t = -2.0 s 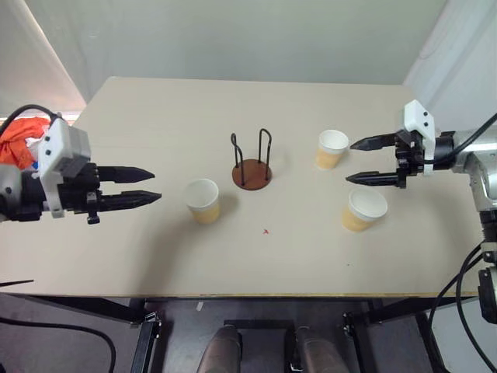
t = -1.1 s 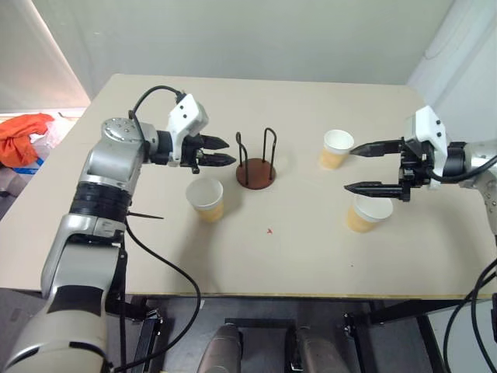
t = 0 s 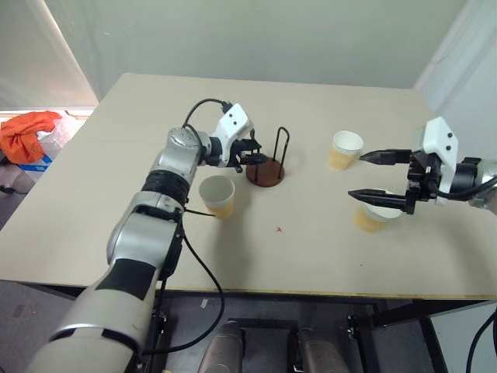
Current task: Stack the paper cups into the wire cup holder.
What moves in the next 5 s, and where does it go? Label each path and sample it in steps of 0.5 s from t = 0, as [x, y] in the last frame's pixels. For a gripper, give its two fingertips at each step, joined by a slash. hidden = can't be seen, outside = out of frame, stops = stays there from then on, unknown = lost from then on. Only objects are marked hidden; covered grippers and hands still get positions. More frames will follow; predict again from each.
wire cup holder with wooden base: [267, 162] [274, 162] [278, 191] [282, 203] [286, 215] [289, 225] [285, 225] [282, 225] [277, 225] stops
yellow and white paper cup: [377, 211] [378, 211] [384, 213] [380, 211] [377, 209] [373, 207] [369, 200] [364, 192] [349, 162] [315, 185] [281, 208]
yellow and white paper cup: [345, 150] [346, 150] [349, 150] [345, 150] [341, 149] [338, 149] [334, 148] [329, 147] [324, 145] stops
yellow and white paper cup: [218, 197] [219, 197] [219, 200] [218, 201] [217, 201] [216, 201] [211, 202] [206, 202] [200, 204] stops
left gripper: [262, 145]/[269, 159] [273, 151]/[274, 155] [273, 180]/[275, 185] [271, 187]/[273, 202] [269, 195]/[270, 219] [262, 190]/[265, 223] [242, 175]/[246, 213] [222, 160]/[228, 202] [205, 151]/[213, 195] [202, 157]/[210, 200] [198, 164]/[208, 205]
right gripper: [359, 159]/[347, 193] [360, 162]/[349, 195] [398, 181]/[397, 221] [398, 184]/[397, 224] [398, 187]/[397, 227] [394, 190]/[393, 227] [384, 190]/[381, 217] [375, 191]/[369, 207] [364, 165]/[357, 176] [333, 178]/[335, 192] [301, 191]/[313, 209]

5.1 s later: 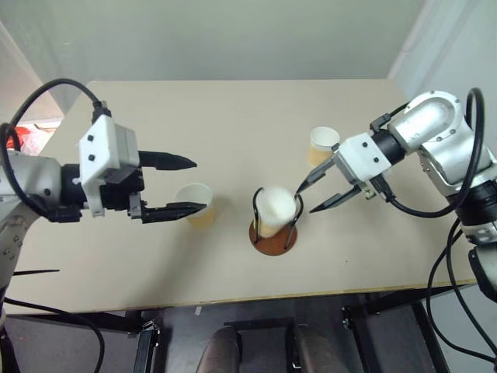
yellow and white paper cup: [323, 146] [320, 146] [320, 145] [321, 145] [313, 146] [286, 150] [278, 189] [277, 195] [276, 206] [274, 214] [277, 213]
yellow and white paper cup: [196, 205] [196, 206] [192, 207] [195, 206] [194, 206] [192, 206] [191, 204] [192, 204] [193, 204] [193, 204] [210, 166]
left gripper: [197, 165]/[207, 206] [193, 149]/[207, 187] [191, 131]/[210, 167] [186, 132]/[207, 168] [181, 138]/[200, 176] [166, 162]/[179, 202] [166, 166]/[178, 205] [174, 175]/[183, 211] [183, 185]/[188, 218] [196, 196]/[197, 227] [210, 165]/[214, 188]
right gripper: [295, 194]/[309, 212] [294, 115]/[296, 151] [326, 141]/[319, 154] [319, 145]/[315, 154] [314, 147]/[310, 154] [302, 152]/[300, 161] [293, 193]/[294, 200] [278, 176]/[279, 195] [260, 155]/[262, 188] [251, 152]/[256, 197] [316, 159]/[314, 200]

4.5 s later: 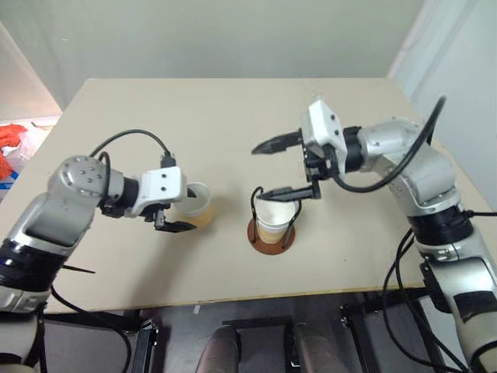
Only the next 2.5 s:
wire cup holder with wooden base: [272, 226] [275, 225] [278, 223] [280, 224] [288, 226] [288, 226]
yellow and white paper cup: [273, 220] [276, 219] [279, 217] [282, 217] [291, 220] [291, 220]
yellow and white paper cup: [274, 214] [277, 213] [280, 212] [283, 212] [293, 214] [293, 214]
yellow and white paper cup: [193, 204] [210, 166] [227, 127] [275, 152] [292, 188] [294, 208]
left gripper: [196, 196]/[197, 227] [210, 165]/[214, 188] [223, 134]/[230, 148] [265, 154]/[273, 172] [285, 193]/[286, 205] [303, 179]/[287, 197]
right gripper: [251, 152]/[256, 197] [316, 159]/[314, 200] [382, 165]/[372, 204] [426, 185]/[410, 223] [423, 183]/[403, 221] [419, 178]/[399, 217]

